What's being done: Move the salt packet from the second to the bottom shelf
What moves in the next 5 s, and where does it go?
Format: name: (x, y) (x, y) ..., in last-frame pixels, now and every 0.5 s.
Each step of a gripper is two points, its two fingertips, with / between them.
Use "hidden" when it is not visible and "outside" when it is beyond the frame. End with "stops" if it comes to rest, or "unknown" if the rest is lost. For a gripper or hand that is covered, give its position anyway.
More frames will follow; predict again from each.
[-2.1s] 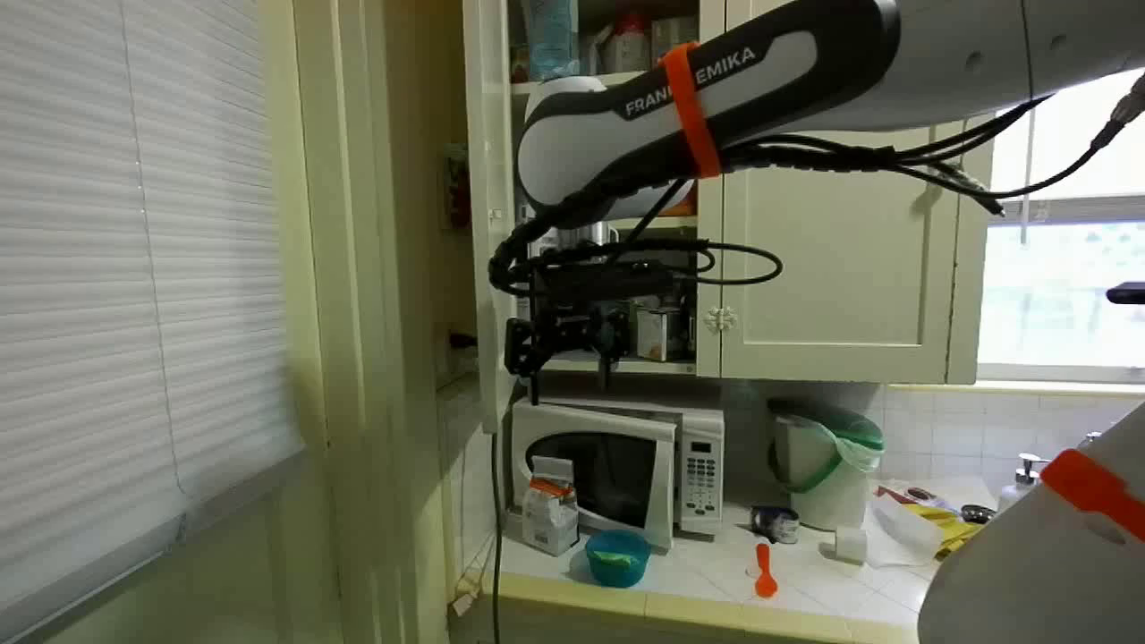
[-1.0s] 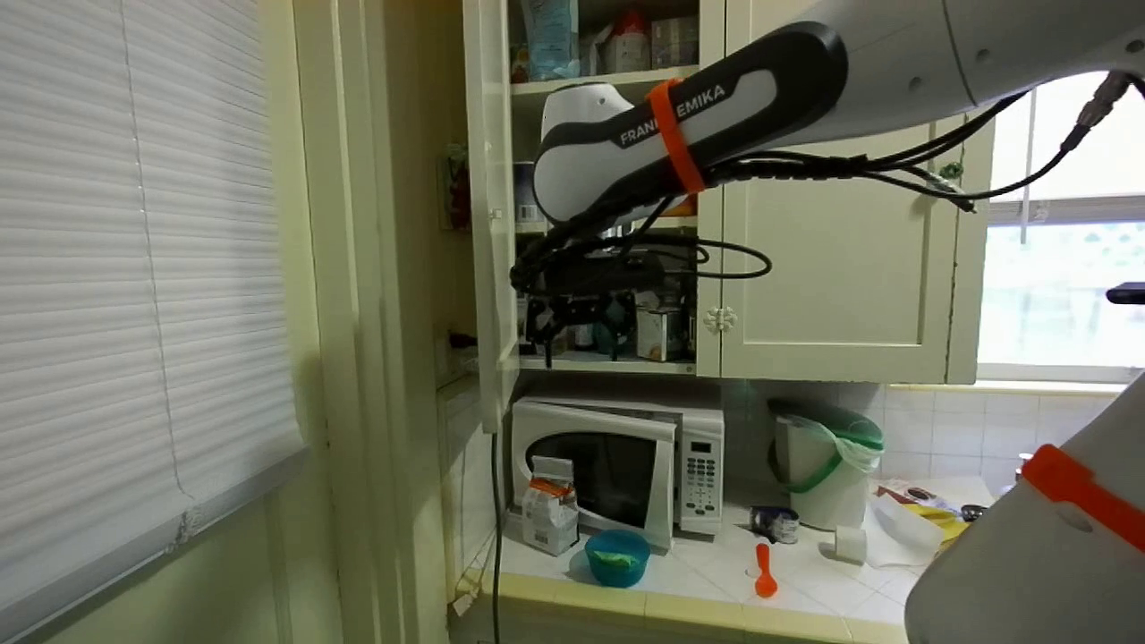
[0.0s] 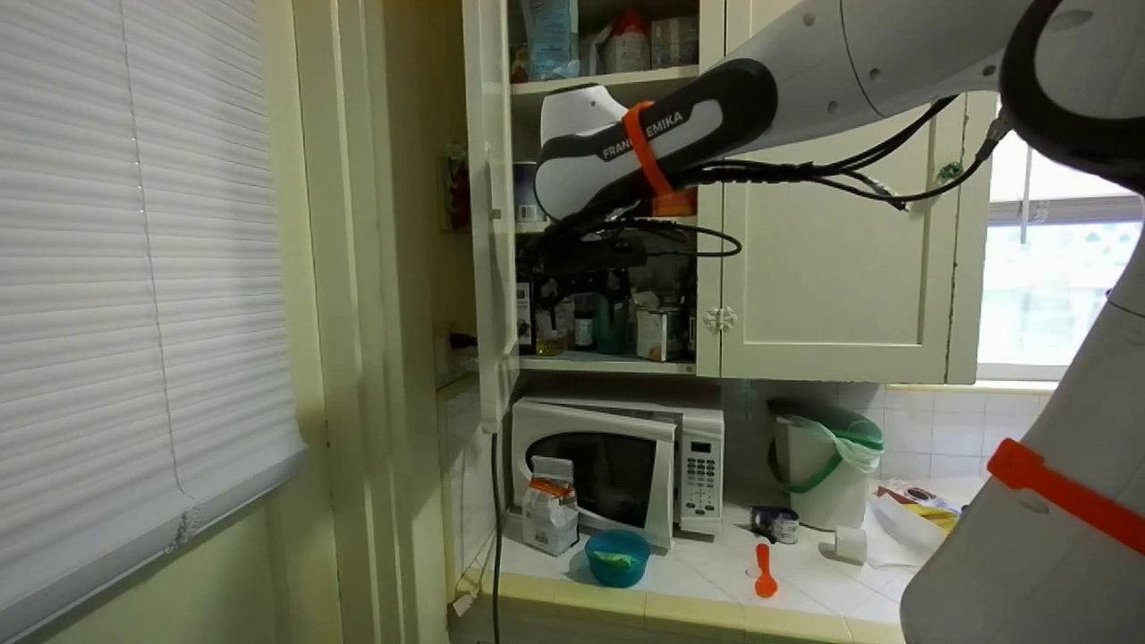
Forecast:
gripper: (610, 320)/(558, 326) (625, 301)/(577, 305) (637, 283)/(593, 288) (634, 276)/(592, 286) (631, 264)/(589, 274) (630, 230)/(587, 238) (635, 194)/(592, 201) (633, 191)/(592, 197) (632, 190)/(591, 196) (617, 193)/(577, 201) (608, 197)/(570, 205)

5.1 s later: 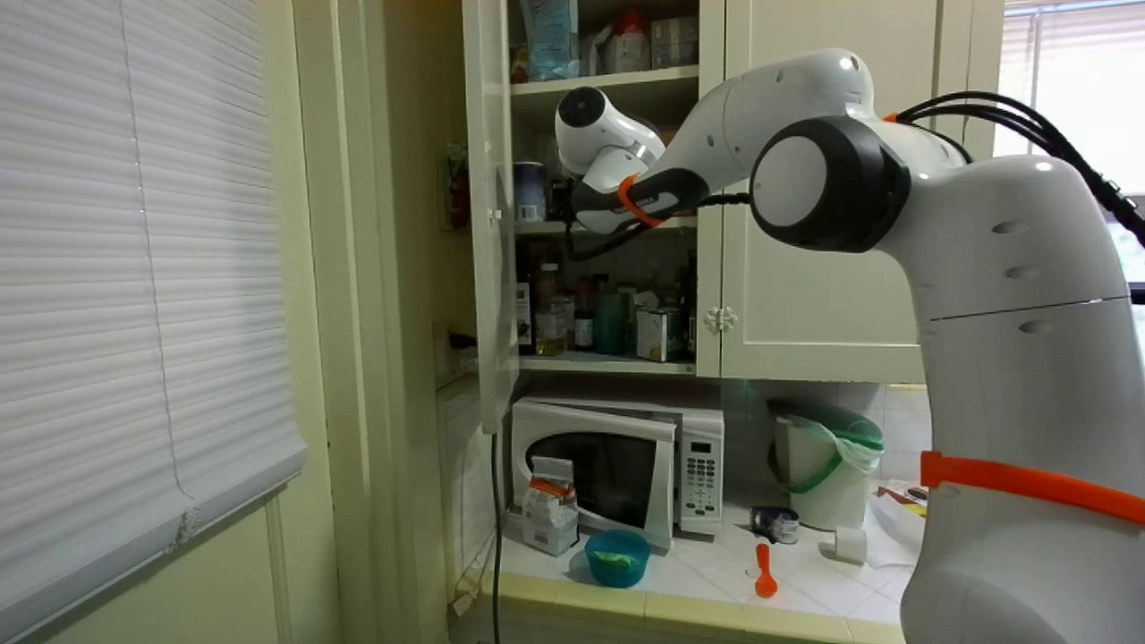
gripper: (608, 197)/(569, 205) (598, 206)/(568, 213) (586, 209)/(576, 211) (582, 208)/(574, 210) (583, 208)/(575, 209) (595, 211)/(575, 214) (602, 211)/(564, 218) (593, 213)/(559, 219) stops

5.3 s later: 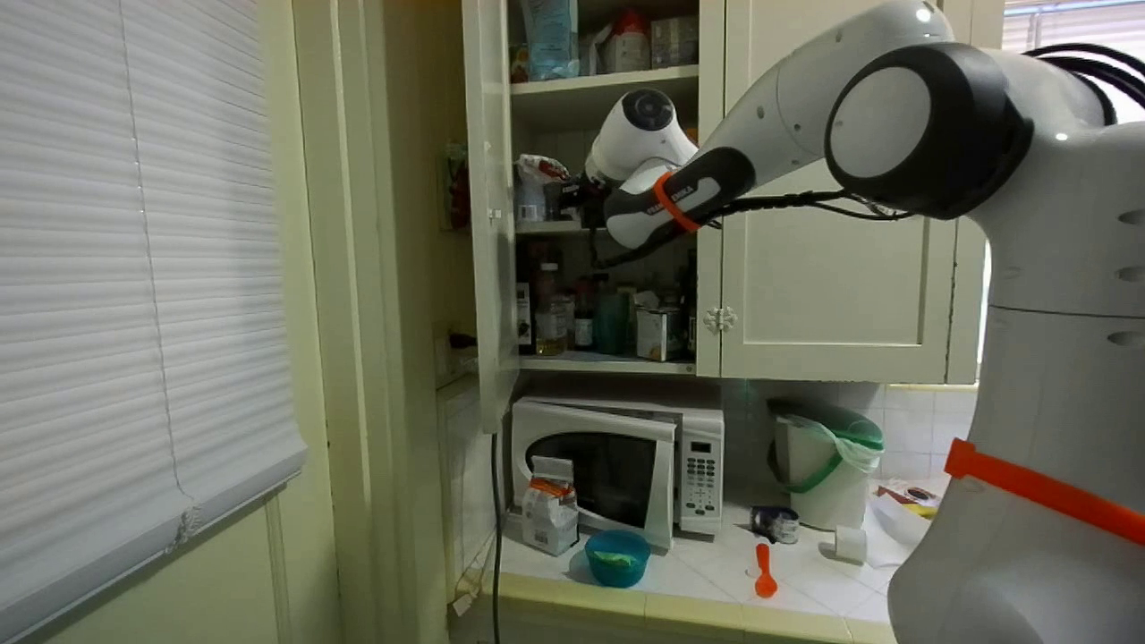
white plastic salt packet: (542, 179) (556, 177) (568, 176) (575, 190) (580, 218) (574, 240) (570, 259) (567, 281) (565, 290) (573, 300) (587, 326)
gripper: (589, 210)/(578, 210) (600, 212)/(590, 211) (610, 218)/(599, 217) (618, 234)/(607, 233) (625, 263)/(613, 262) (618, 280)/(607, 278) (615, 298)/(605, 297) (615, 315)/(604, 314) (609, 325)/(599, 324) (608, 336)/(599, 334) (607, 337)/(596, 335)

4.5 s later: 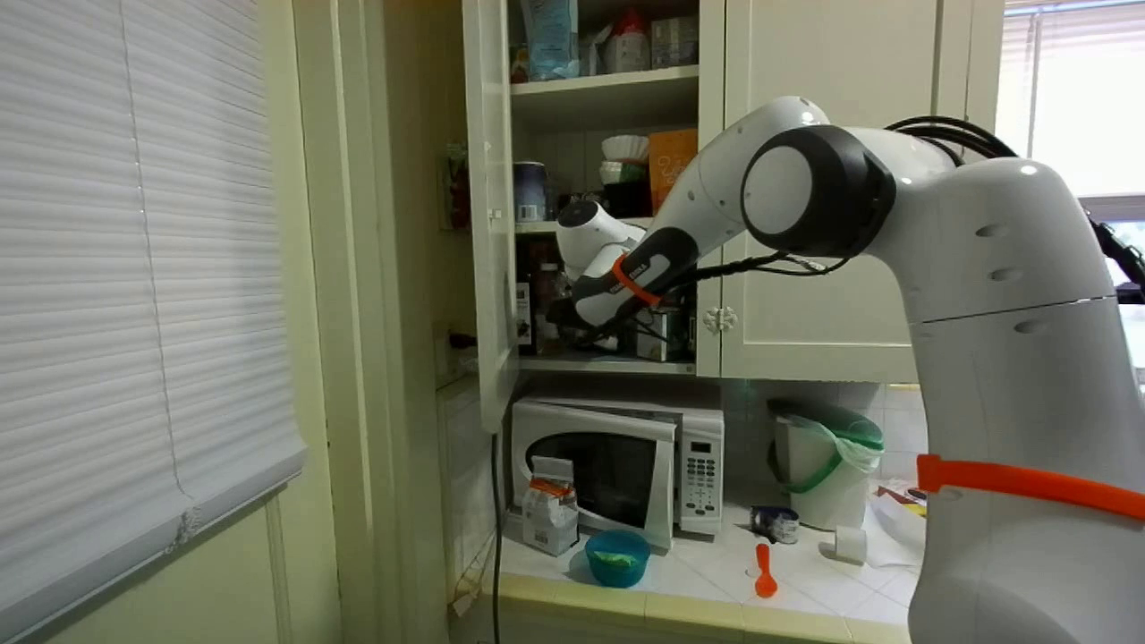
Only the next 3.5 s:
white plastic salt packet: (572, 299) (586, 324) (587, 334) stops
gripper: (609, 335)/(599, 333) (607, 337)/(597, 335) (617, 333)/(587, 326) (614, 328)/(579, 322) (609, 318)/(571, 316) (607, 304)/(566, 304) (617, 296)/(574, 298) (623, 293)/(579, 296)

